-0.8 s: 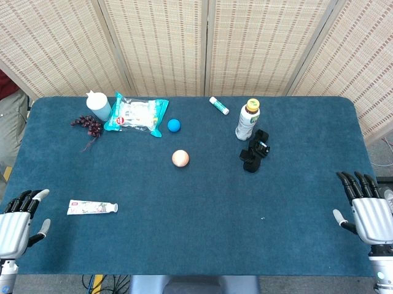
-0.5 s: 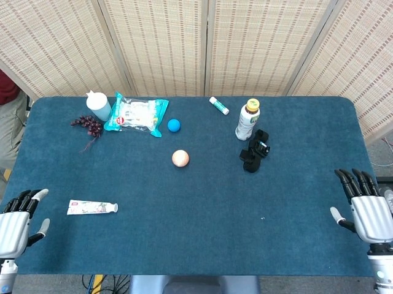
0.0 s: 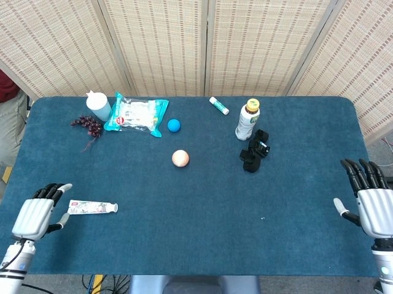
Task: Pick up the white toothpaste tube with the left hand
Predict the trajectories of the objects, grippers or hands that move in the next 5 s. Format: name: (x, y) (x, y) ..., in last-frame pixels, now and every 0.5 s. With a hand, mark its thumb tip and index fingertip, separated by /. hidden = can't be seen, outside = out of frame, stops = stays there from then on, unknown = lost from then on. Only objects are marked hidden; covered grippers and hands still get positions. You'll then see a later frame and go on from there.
white toothpaste tube: (91, 208) (91, 208) (91, 208) (91, 208) (91, 208) (94, 207) (98, 202) (108, 195) (125, 190) (128, 188) (132, 185)
left robot hand: (68, 214)/(71, 185) (87, 216)/(94, 190) (90, 217)/(96, 195) (93, 218)/(97, 198) (93, 216)/(97, 201) (95, 213)/(97, 201) (99, 206)/(100, 196) (108, 199)/(110, 188) (125, 195)/(127, 183) (129, 192)/(132, 181) (134, 190)/(136, 179)
right robot hand: (336, 199)/(341, 160) (340, 201)/(347, 162) (342, 202)/(349, 163) (343, 203)/(351, 164) (343, 203)/(351, 165) (341, 203)/(348, 164) (321, 202)/(320, 164) (276, 203)/(264, 170) (216, 206)/(195, 183) (201, 204)/(185, 182) (187, 202)/(174, 182)

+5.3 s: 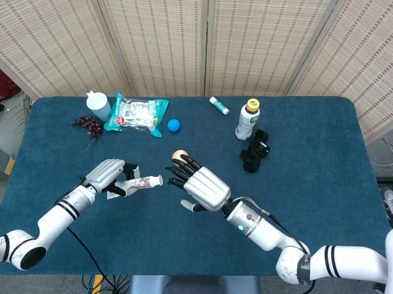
white toothpaste tube: (134, 184) (139, 184) (138, 184) (136, 184) (134, 183) (133, 183) (133, 184) (133, 184) (131, 185) (127, 188) (125, 190)
left robot hand: (136, 189)/(138, 178) (141, 189)/(142, 177) (141, 188)/(142, 177) (139, 188)/(140, 177) (138, 187)/(139, 176) (137, 186)/(138, 176) (137, 187)/(138, 176) (138, 188)/(139, 178) (136, 188)/(137, 178) (131, 192)/(132, 181) (128, 194)/(130, 184)
right robot hand: (182, 202)/(168, 182) (174, 197)/(162, 178) (173, 198)/(160, 179) (175, 198)/(162, 179) (176, 197)/(164, 178) (178, 196)/(166, 178) (179, 195)/(167, 177) (178, 194)/(167, 176) (184, 193)/(172, 173) (213, 183)/(202, 162) (243, 185)/(233, 163)

